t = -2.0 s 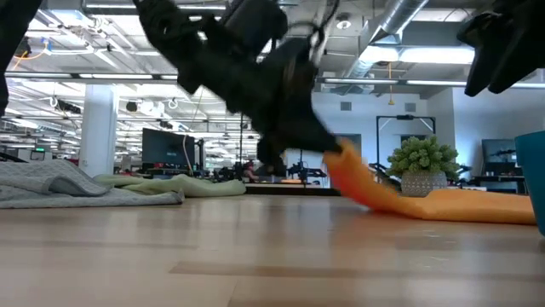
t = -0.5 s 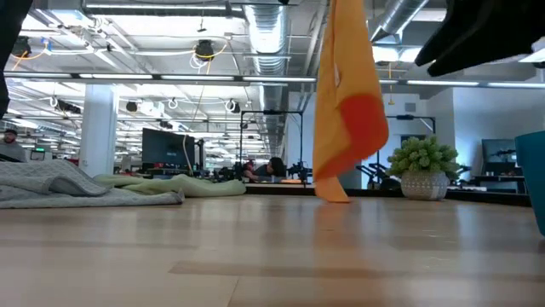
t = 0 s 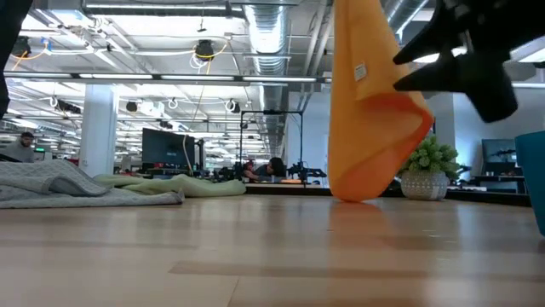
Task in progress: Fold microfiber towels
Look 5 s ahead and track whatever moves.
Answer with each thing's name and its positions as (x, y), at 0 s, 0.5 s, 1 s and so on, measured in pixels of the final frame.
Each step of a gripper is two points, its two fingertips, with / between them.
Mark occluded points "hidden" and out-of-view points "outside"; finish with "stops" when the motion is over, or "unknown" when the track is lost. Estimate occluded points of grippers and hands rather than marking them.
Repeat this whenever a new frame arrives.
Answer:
orange microfiber towel: (375, 107) (359, 102) (362, 104) (361, 106) (354, 108) (346, 110) (340, 115) (335, 119) (261, 139) (235, 142) (284, 121)
robot's left gripper: outside outside outside outside outside outside (281, 43)/(281, 43) (247, 51)/(247, 51) (249, 39)/(249, 39) (262, 44)/(262, 44) outside
robot's right gripper: (394, 88)/(393, 61) (377, 92)/(383, 61) (375, 91)/(382, 61) (376, 89)/(381, 62) (375, 83)/(377, 71) (378, 49)/(378, 48) (399, 12)/(399, 12) (407, 17)/(407, 17) (403, 20)/(403, 20) (376, 28)/(376, 29) (340, 52)/(336, 46)

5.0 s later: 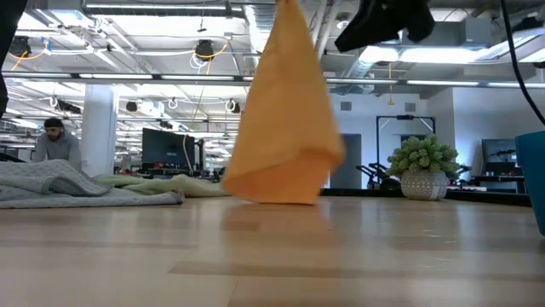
orange microfiber towel: (284, 121) (315, 94) (286, 87) (291, 86) (293, 89) (296, 89) (298, 89) stops
robot's right gripper: (340, 52)/(336, 46) (340, 87)/(332, 70) (323, 107)/(319, 89) (321, 77)/(319, 61) (308, 86)/(311, 69) (311, 98)/(313, 79) (314, 90)/(317, 75) (311, 71)/(312, 65) (309, 64)/(310, 60) (306, 62)/(307, 47) (311, 80)/(313, 56)

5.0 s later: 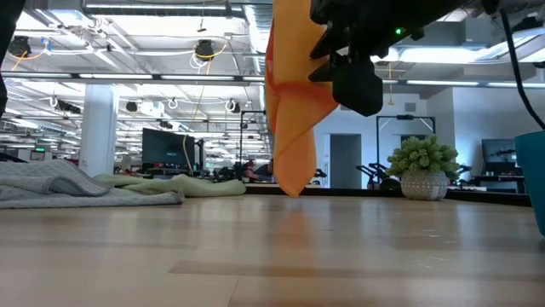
orange microfiber towel: (300, 85) (302, 82) (299, 76) (298, 71) (310, 81) (313, 93) (328, 111) (308, 136) (316, 138) (322, 146) (337, 165)
robot's left gripper: outside outside outside outside outside outside (236, 29)/(236, 29) (247, 71)/(247, 71) (260, 64)/(260, 64) (235, 94)/(235, 94) (216, 135)/(216, 135)
robot's right gripper: (311, 80)/(313, 56) (309, 83)/(310, 61) (315, 83)/(317, 64) (313, 67)/(315, 56) (317, 32)/(317, 32) (339, 0)/outside (360, 18)/(360, 18) (346, 69)/(346, 69) (355, 74)/(355, 74) (382, 97)/(382, 97) (433, 133)/(433, 133)

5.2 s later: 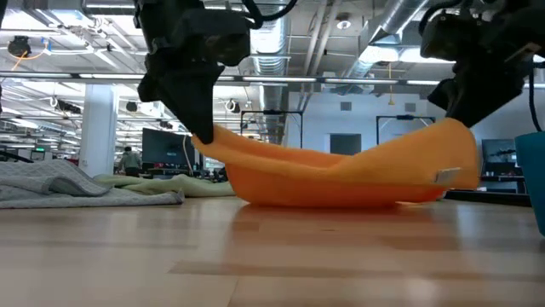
orange microfiber towel: (342, 172) (342, 178) (337, 192) (337, 192) (337, 192) (335, 191) (334, 191) (325, 190) (316, 189) (315, 186) (313, 184)
robot's left gripper: (209, 144)/(209, 144) (205, 143)/(205, 143) (204, 144)/(204, 144) (204, 144)/(204, 144) (204, 144)/(204, 144) (204, 143)/(204, 143) (204, 143)/(204, 143) (201, 144)/(201, 144) (216, 143)/(216, 143) (242, 133)/(242, 133) (248, 128)/(248, 128)
robot's right gripper: (444, 140)/(444, 140) (452, 139)/(446, 142) (418, 140)/(412, 144) (403, 190)/(408, 186) (401, 197)/(406, 189) (394, 185)/(398, 180) (401, 205)/(404, 200) (391, 202)/(395, 196) (379, 180)/(383, 176) (395, 168)/(386, 166) (428, 194)/(409, 188)

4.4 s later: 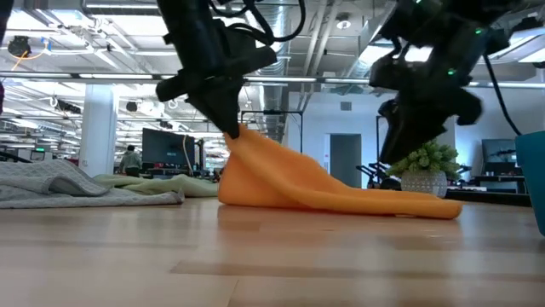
orange microfiber towel: (315, 186) (313, 184) (311, 183) (310, 182) (310, 182) (314, 178) (320, 172) (318, 170) (318, 173) (320, 176) (318, 179)
robot's left gripper: (236, 138)/(236, 138) (248, 128)/(248, 128) (248, 129)/(248, 129) (248, 129)/(248, 129) (248, 130)/(248, 130) (248, 129)/(248, 129) (248, 106)/(248, 106) (246, 108)/(246, 108) (245, 129)/(245, 129) (247, 142)/(247, 142) (247, 143)/(247, 143)
robot's right gripper: (388, 164)/(381, 162) (423, 200)/(406, 194) (451, 202)/(426, 194) (445, 205)/(422, 197) (443, 205)/(426, 199) (428, 198)/(428, 197) (393, 143)/(393, 143) (386, 140)/(386, 140) (392, 150)/(392, 150) (394, 156)/(394, 156) (393, 159)/(393, 158)

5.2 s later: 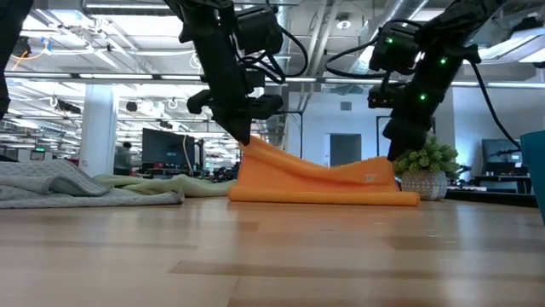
orange microfiber towel: (317, 181) (322, 194) (323, 194) (323, 194) (323, 194) (323, 194) stops
robot's left gripper: (245, 143)/(247, 143) (251, 144)/(261, 146) (290, 175)/(295, 177) (282, 195)/(287, 196) (287, 187)/(292, 190) (288, 187)/(292, 189) (289, 185)/(293, 188) (286, 175)/(292, 177) (286, 173)/(291, 175) (273, 138)/(277, 140) (268, 138)/(273, 140)
robot's right gripper: (389, 159)/(390, 157) (385, 161)/(388, 153) (380, 155)/(384, 150) (379, 154)/(382, 149) (378, 153)/(381, 149) (378, 153)/(381, 149) (376, 152)/(380, 148) (377, 152)/(380, 148) (366, 165)/(366, 165) (365, 197)/(366, 195) (363, 186)/(366, 184)

